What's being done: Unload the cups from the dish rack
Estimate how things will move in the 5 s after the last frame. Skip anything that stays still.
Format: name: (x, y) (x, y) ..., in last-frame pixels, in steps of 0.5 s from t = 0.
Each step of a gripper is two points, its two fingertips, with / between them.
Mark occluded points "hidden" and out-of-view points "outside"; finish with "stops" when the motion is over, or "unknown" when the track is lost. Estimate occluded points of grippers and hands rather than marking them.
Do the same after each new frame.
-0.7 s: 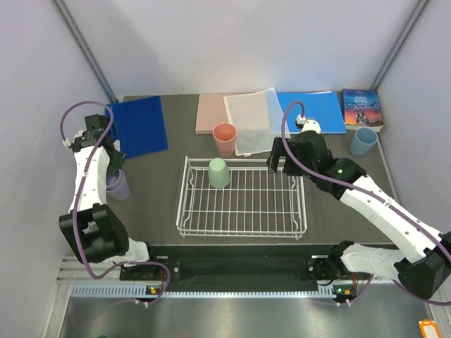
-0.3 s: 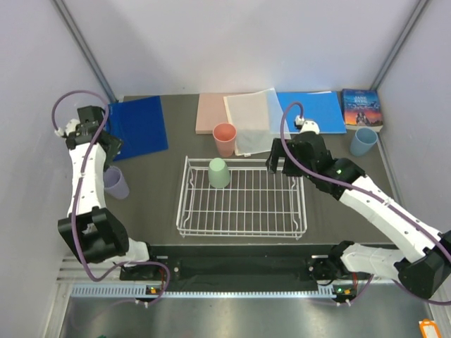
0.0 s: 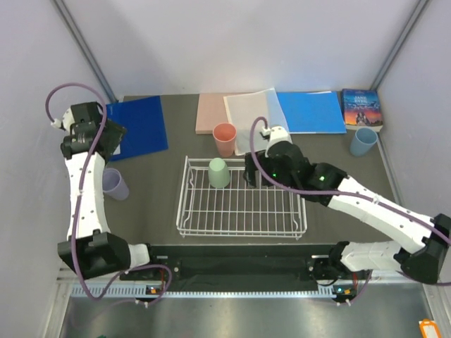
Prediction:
green cup: (219, 173) (219, 173) (219, 173) (219, 173) (219, 173) (218, 171) (235, 160) (252, 152) (254, 150) (280, 143) (329, 151)
robot's left gripper: (110, 154)/(122, 135) (141, 163)/(157, 147) (163, 167)/(179, 155) (205, 172)/(227, 169) (206, 164)/(228, 163) (209, 164)/(225, 163) (214, 136)/(227, 131) (241, 146)/(247, 140) (245, 143)/(249, 137) (242, 140)/(251, 132) (204, 157)/(223, 145)
robot's right gripper: (245, 175)/(270, 168) (221, 182)/(244, 169) (228, 163)/(255, 155) (264, 136)/(295, 136) (269, 147)/(299, 147) (269, 147)/(299, 148) (268, 152)/(294, 154) (265, 151)/(282, 149) (258, 156)/(268, 154) (263, 151)/(264, 151) (326, 145)/(327, 145)

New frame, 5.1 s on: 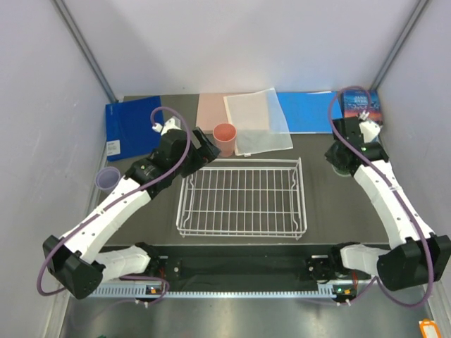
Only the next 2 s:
green cup: (342, 165) (339, 191) stops
robot's left gripper: (199, 164)/(219, 151) (195, 172)/(216, 160) (197, 171)/(219, 160) (200, 172)/(222, 162) (190, 167)/(215, 160)
robot's right gripper: (333, 158)/(334, 159) (330, 191)/(331, 192) (327, 186)/(328, 187) (328, 177)/(335, 182) (309, 134)/(335, 144)

